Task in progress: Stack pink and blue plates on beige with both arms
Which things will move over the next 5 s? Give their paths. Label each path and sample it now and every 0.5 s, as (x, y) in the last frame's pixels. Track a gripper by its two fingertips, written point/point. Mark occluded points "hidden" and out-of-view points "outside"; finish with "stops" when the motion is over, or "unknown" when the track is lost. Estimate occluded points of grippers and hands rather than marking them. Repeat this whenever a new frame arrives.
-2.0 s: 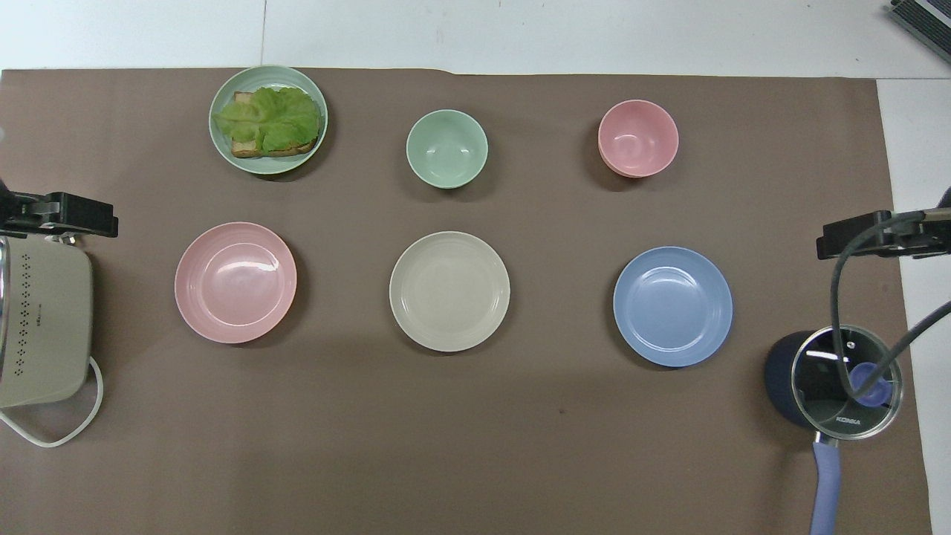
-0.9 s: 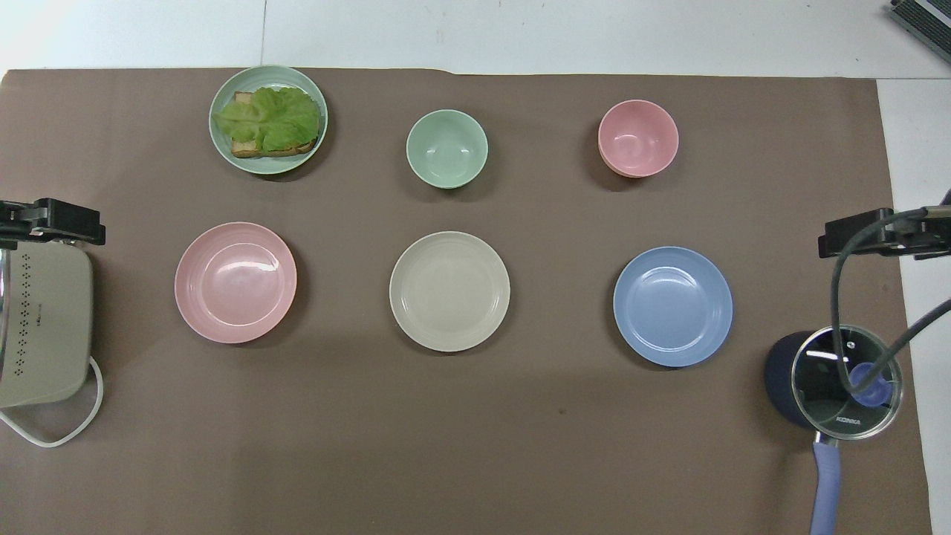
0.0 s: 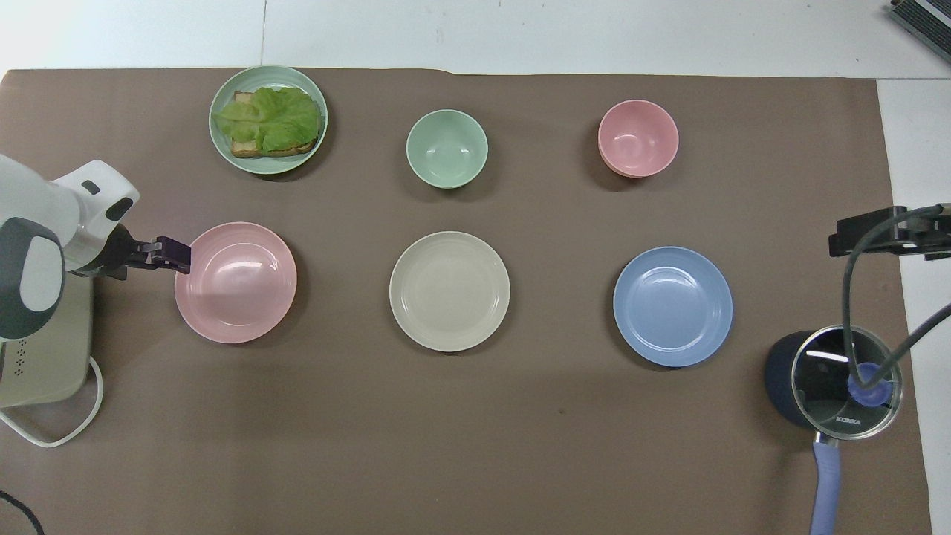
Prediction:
pink plate: (235, 282) (235, 282) (234, 285) (239, 287) (296, 279) (409, 278) (448, 285) stops
robot's left gripper: (182, 265)/(122, 272) (201, 294)/(154, 301) (183, 298)/(175, 299) (158, 293)/(155, 294) (242, 287)/(239, 287) (390, 290)/(387, 291) (391, 286)/(381, 289) (375, 270)/(323, 278) (234, 221)/(173, 225) (152, 210)/(75, 206) (145, 211)/(65, 206)
robot's right gripper: (927, 249)/(838, 246) (927, 249)/(838, 246) (927, 249)/(838, 246) (927, 249)/(838, 246) (927, 249)/(838, 246) (932, 249)/(843, 245) (935, 249)/(846, 245) (936, 249)/(847, 245) (942, 250)/(853, 244) stops

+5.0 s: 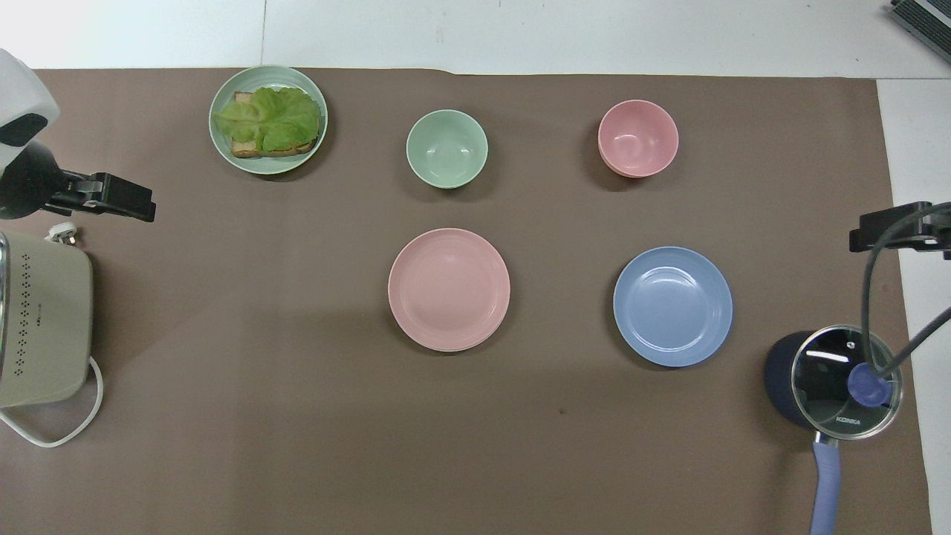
blue plate: (673, 306) (673, 306) (673, 306) (673, 306) (672, 304) (663, 289) (646, 284) (590, 283) (520, 289) (471, 293) (449, 291)
robot's right gripper: (947, 248)/(858, 241) (874, 235)/(797, 231) (791, 248)/(730, 244) (745, 274)/(693, 273) (734, 283)/(708, 283) (723, 281)/(719, 281) (714, 279)/(711, 279) (657, 273)/(654, 273) (585, 287)/(582, 287) (532, 291)/(529, 291) (511, 295)/(508, 295)

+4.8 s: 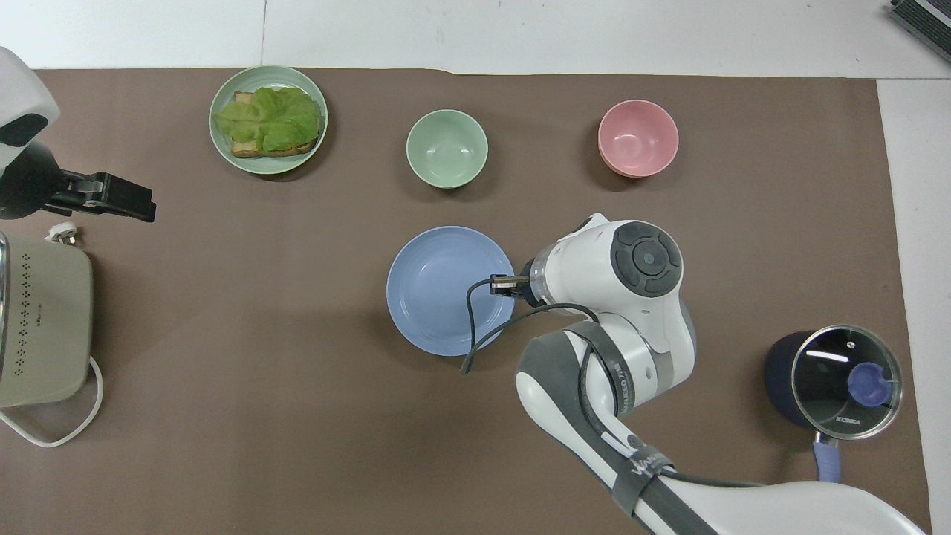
robot's right gripper: (515, 291)/(512, 291) (509, 292)/(506, 292) (525, 286)/(502, 286) (571, 243)/(517, 237) (710, 222)/(647, 212) (786, 229)/(709, 219) (811, 243)/(729, 235) (821, 244)/(736, 237) (831, 242)/(746, 234) (840, 244)/(756, 237) (851, 251)/(764, 244)

